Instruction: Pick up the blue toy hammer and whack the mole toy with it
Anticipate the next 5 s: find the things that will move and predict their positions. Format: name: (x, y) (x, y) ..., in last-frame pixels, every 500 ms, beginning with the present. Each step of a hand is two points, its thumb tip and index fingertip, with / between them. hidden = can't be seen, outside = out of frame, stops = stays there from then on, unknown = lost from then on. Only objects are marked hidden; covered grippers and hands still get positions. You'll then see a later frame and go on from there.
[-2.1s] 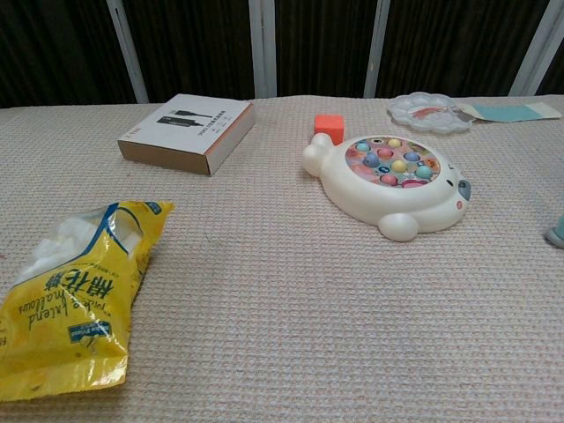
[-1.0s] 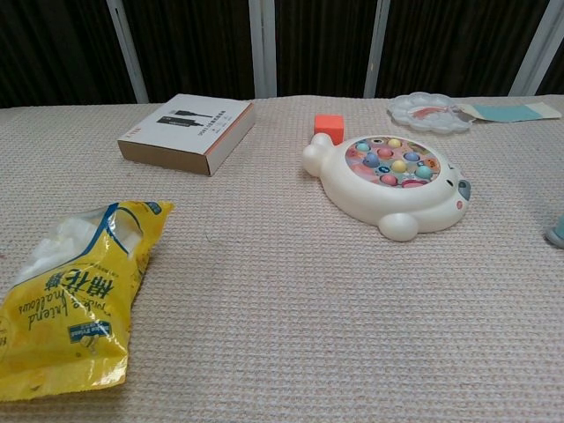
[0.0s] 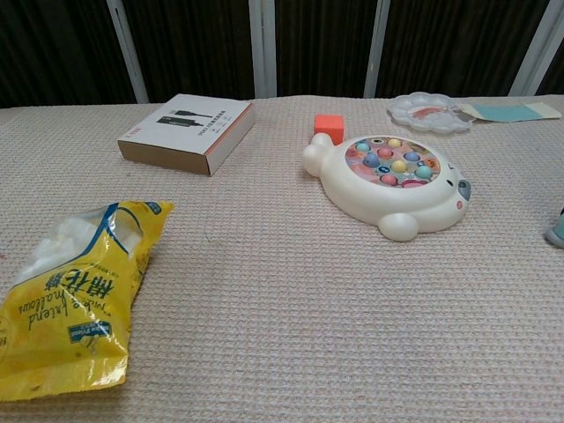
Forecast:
blue toy hammer: (558, 234) (557, 234) (557, 234) (557, 232) (559, 221) (554, 204) (523, 166) (468, 128) (421, 134) (432, 139) (430, 143)
right robot hand: outside outside outside outside outside outside outside (462, 114)/(466, 139) (409, 113)/(424, 141) (421, 115)/(436, 144) (420, 118)/(434, 148)

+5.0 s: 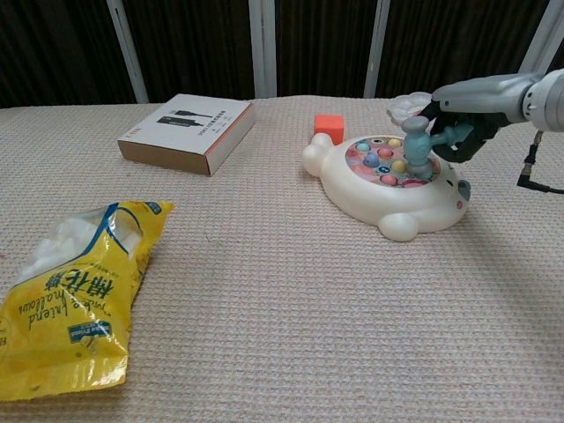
blue toy hammer: (430, 143) (437, 138) (437, 141) (462, 124) (510, 135) (537, 176) (547, 189) (552, 200) (554, 208) (555, 216) (555, 216)
right robot hand: (420, 118)/(434, 148) (426, 115)/(441, 145) (427, 118)/(442, 148) (455, 104)/(464, 133) (510, 115)/(513, 144) (541, 152)/(547, 184) (552, 162)/(559, 194) outside outside outside outside

